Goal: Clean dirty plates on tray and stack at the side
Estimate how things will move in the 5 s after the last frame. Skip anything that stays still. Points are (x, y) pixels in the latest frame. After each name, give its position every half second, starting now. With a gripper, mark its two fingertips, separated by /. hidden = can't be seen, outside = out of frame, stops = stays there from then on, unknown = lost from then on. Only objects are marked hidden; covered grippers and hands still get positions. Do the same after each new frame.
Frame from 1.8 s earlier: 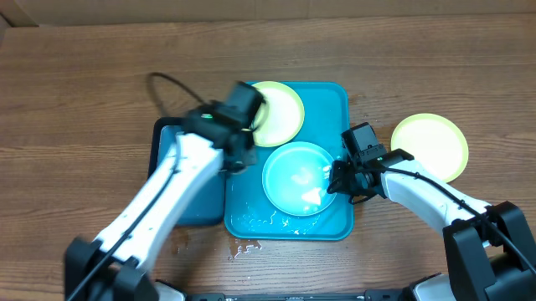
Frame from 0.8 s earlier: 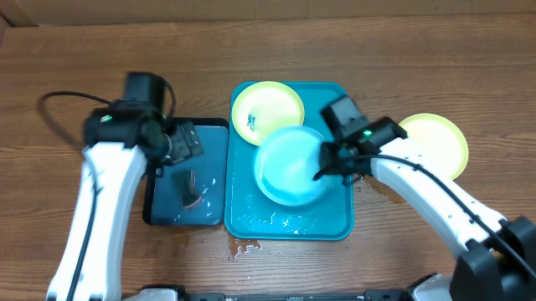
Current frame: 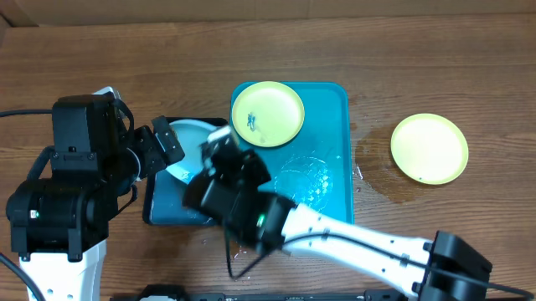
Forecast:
light blue plate: (194, 151) (196, 151) (198, 150) (283, 124) (367, 97) (436, 138) (431, 146) stops
yellow plate: (268, 114) (268, 114) (268, 114) (268, 114) (268, 114) (268, 114) (268, 114) (270, 119) (278, 137) (285, 150) (290, 161)
robot's left gripper: (124, 155)/(173, 132) (124, 155)/(173, 132) (124, 155)/(173, 132) (127, 153)/(175, 131) (131, 151)/(178, 129) (134, 149)/(180, 127) (137, 151)/(183, 130) (142, 167)/(189, 147) (142, 168)/(189, 151) stops
robot's right gripper: (241, 144)/(241, 144) (239, 152)/(239, 152) (240, 152)/(240, 151) (263, 142)/(263, 142) (374, 114)/(374, 114) (454, 178)/(456, 180) (382, 111)/(400, 118) (294, 112)/(318, 107) (315, 127)/(315, 127) (338, 150)/(338, 150) (322, 166)/(330, 171)

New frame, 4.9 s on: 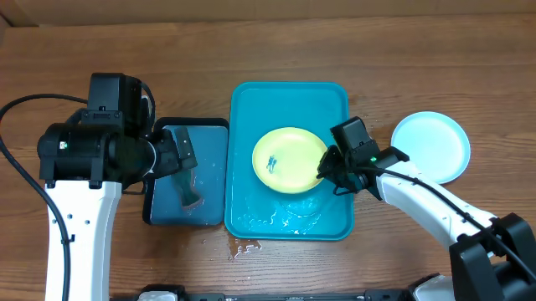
dark green sponge: (187, 188) (187, 188) (189, 191) (192, 175) (203, 159) (263, 143) (282, 167) (275, 166) (291, 186) (260, 167) (273, 152)
robot's left gripper: (143, 170)/(191, 154) (151, 175)/(192, 162) (185, 192)/(194, 189) (191, 179)/(191, 179) (200, 149)/(200, 149) (276, 133)/(277, 133) (270, 164)/(270, 164) (287, 158)/(287, 158) (288, 188)/(288, 188) (252, 167)/(252, 167) (278, 146)/(278, 146)
robot's right gripper: (326, 169)/(328, 171) (325, 144)/(346, 148) (327, 156)/(351, 157) (332, 142)/(356, 145) (325, 169)/(329, 169) stops

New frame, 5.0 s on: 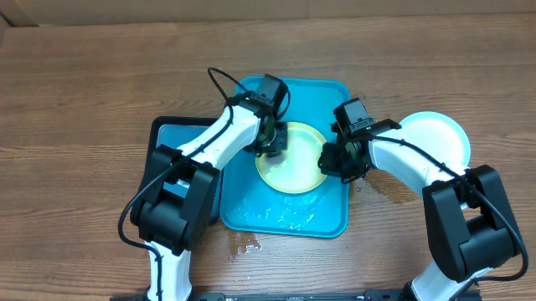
yellow plate: (292, 157) (291, 160) (290, 164) (287, 167) (251, 160) (183, 145) (183, 144) (185, 143) (187, 142) (195, 135) (258, 109)
dark green sponge: (273, 152) (244, 163) (215, 173) (192, 182) (193, 182) (193, 182) hidden hidden hidden hidden (193, 182)
robot's left gripper: (278, 146)/(278, 146) (292, 175)/(292, 175) (215, 147)/(215, 147) (179, 178)/(197, 174) (135, 143)/(184, 124) (109, 165)/(164, 145) stops
robot's right gripper: (327, 171)/(327, 171) (326, 171)/(326, 171) (326, 171)/(326, 171) (328, 176)/(329, 176) (292, 143)/(292, 143) (230, 139)/(231, 139) (232, 143)/(232, 143) (232, 146)/(232, 146) (234, 144)/(234, 144) (239, 141)/(239, 141) (291, 105)/(291, 105)

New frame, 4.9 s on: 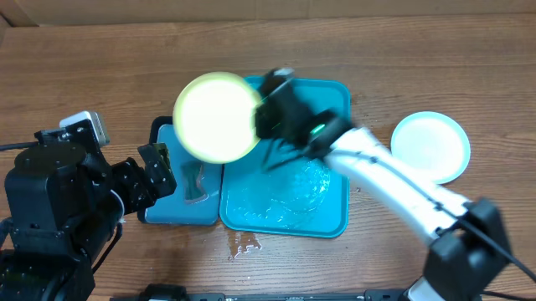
yellow plate: (218, 117) (386, 96) (429, 148) stops
robot's left gripper: (111, 167)/(165, 147) (111, 167)/(165, 147) (111, 167)/(165, 147) (111, 167)/(165, 147) (111, 167)/(165, 147) (111, 167)/(165, 147) (111, 167)/(165, 147) (111, 167)/(165, 147) (109, 167)/(164, 148) (128, 150)/(183, 152) (151, 169)/(198, 173)
robot's right gripper: (265, 115)/(265, 115) (438, 129)/(438, 130) (437, 158)/(450, 176) (358, 166)/(393, 161) (374, 146)/(419, 137) (389, 176)/(433, 170) (380, 174)/(421, 165) stops

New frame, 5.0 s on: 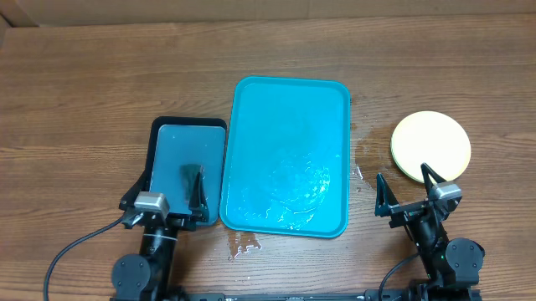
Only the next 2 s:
robot's left gripper: (151, 169)/(198, 173) (162, 175)/(206, 179) stops

